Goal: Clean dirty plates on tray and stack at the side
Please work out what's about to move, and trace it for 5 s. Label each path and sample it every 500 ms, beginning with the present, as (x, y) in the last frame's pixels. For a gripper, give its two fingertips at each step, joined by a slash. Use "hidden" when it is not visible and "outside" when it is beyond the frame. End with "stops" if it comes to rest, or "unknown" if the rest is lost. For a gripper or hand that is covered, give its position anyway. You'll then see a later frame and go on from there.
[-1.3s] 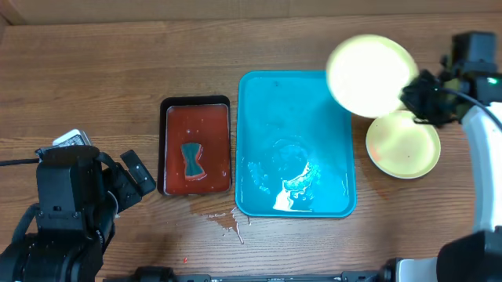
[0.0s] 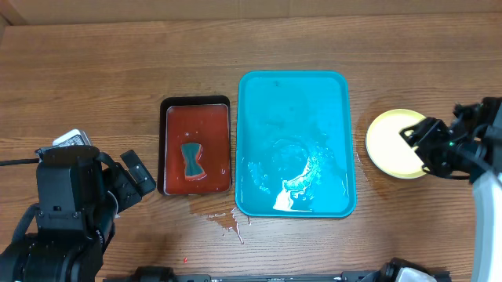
robot's left gripper: (90, 187)/(138, 160) (90, 187)/(138, 160) (90, 187)/(138, 160) (90, 187)/(138, 160) (90, 187)/(138, 160) (90, 187)/(138, 160) (90, 187)/(138, 160) (90, 187)/(138, 160) (90, 187)/(138, 160) (90, 187)/(138, 160) (98, 151)/(145, 136)
robot's right gripper: (399, 133)/(414, 149) (345, 130)/(365, 137) (327, 133)/(356, 141) (323, 144)/(349, 154) (350, 145)/(389, 123) (343, 171)/(382, 152) (340, 172)/(378, 153) stops

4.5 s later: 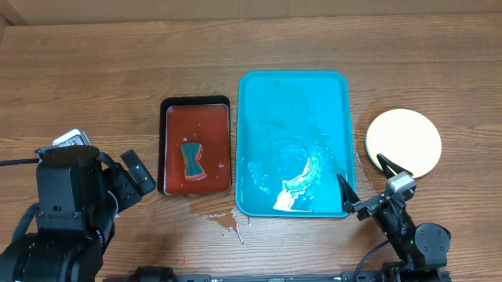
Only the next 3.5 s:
robot's left gripper: (90, 187)/(137, 160) (103, 152)/(150, 139) (140, 166)/(182, 168) (151, 165)/(190, 167) stops

